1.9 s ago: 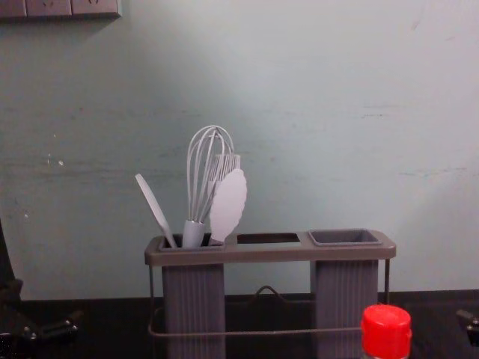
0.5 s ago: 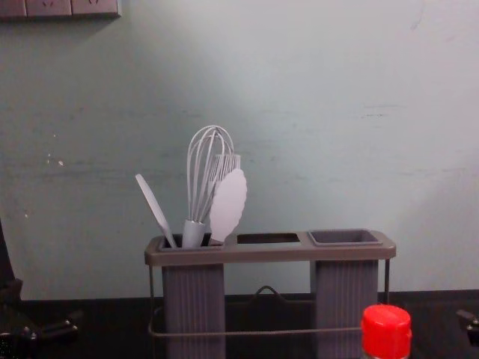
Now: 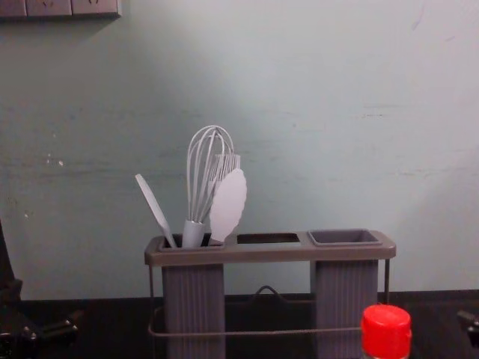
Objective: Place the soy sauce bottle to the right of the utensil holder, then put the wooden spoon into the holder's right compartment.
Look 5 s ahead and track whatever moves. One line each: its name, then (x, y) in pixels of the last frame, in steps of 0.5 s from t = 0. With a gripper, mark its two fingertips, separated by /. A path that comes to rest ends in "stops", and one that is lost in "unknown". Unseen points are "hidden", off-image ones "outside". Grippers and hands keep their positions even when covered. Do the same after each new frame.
soy sauce bottle with red cap: (386, 341) (386, 341) (386, 341) (386, 341) (386, 341) (386, 341) (386, 341) (386, 341) (401, 337) (420, 332) (458, 323)
right gripper: (462, 318)/(478, 289) (468, 335)/(478, 307) (471, 352)/(478, 323) outside outside (361, 358)/(430, 316) (328, 348)/(400, 310) (327, 342)/(385, 308) (350, 325)/(401, 300) (378, 305)/(422, 291) (431, 282)/(462, 273)

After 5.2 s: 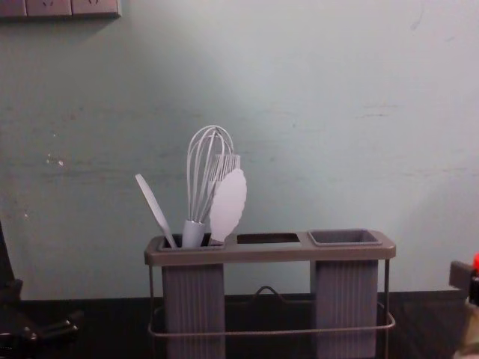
soy sauce bottle with red cap: (474, 319) (467, 313) (458, 308) (448, 306) (438, 305) (437, 306) (438, 306) (435, 307) stops
right gripper: (455, 273)/(478, 265) (448, 258)/(478, 253) (439, 249)/(475, 245) (428, 246)/(465, 243) (418, 244)/(455, 241) (415, 245)/(453, 243) (415, 248)/(453, 245) (414, 240)/(462, 235) (419, 224)/(474, 214) (406, 253)/(467, 235) (358, 321)/(425, 287)

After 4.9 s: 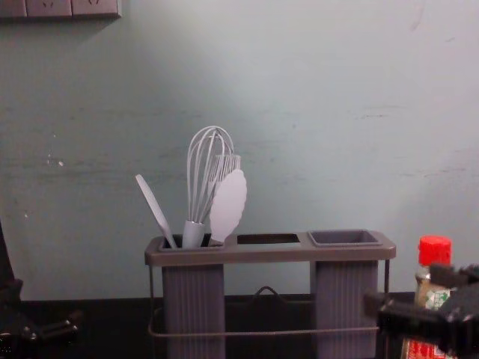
right gripper: (370, 305)/(436, 274) (334, 353)/(404, 314) outside outside outside outside outside outside outside outside outside

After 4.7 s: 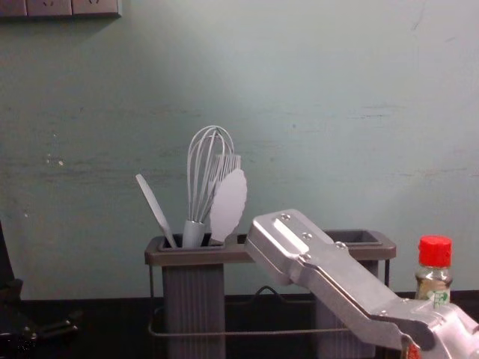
wooden spoon: hidden hidden hidden hidden hidden (376, 334) (401, 316) (433, 295) (433, 297) (431, 292) (422, 265)
right gripper: outside outside outside outside outside (322, 344)/(388, 307) (346, 314)/(412, 279) (376, 276)/(443, 244) (377, 278)/(444, 247) (374, 270)/(441, 240) (361, 229)/(426, 202)

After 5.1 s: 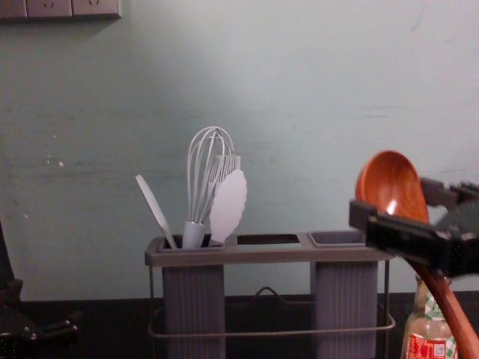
wooden spoon: (419, 255) (388, 199) (369, 155) (348, 118) (326, 114) (323, 133) (330, 162) (334, 193) (334, 214) (326, 244) (326, 244)
right gripper: (356, 213)/(420, 188) (323, 137)/(384, 117) (313, 94)/(371, 80) (301, 59)/(356, 51) (284, 59)/(336, 52) (286, 77)/(339, 72) (295, 106)/(348, 103) (300, 138)/(353, 134) (301, 159)/(355, 154) (303, 155)/(362, 150) (353, 112)/(415, 106)

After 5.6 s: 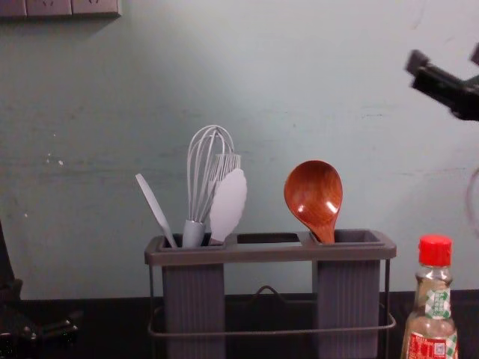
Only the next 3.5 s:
right gripper: (414, 60)/(478, 52) (474, 105)/(478, 97) outside outside outside outside outside outside

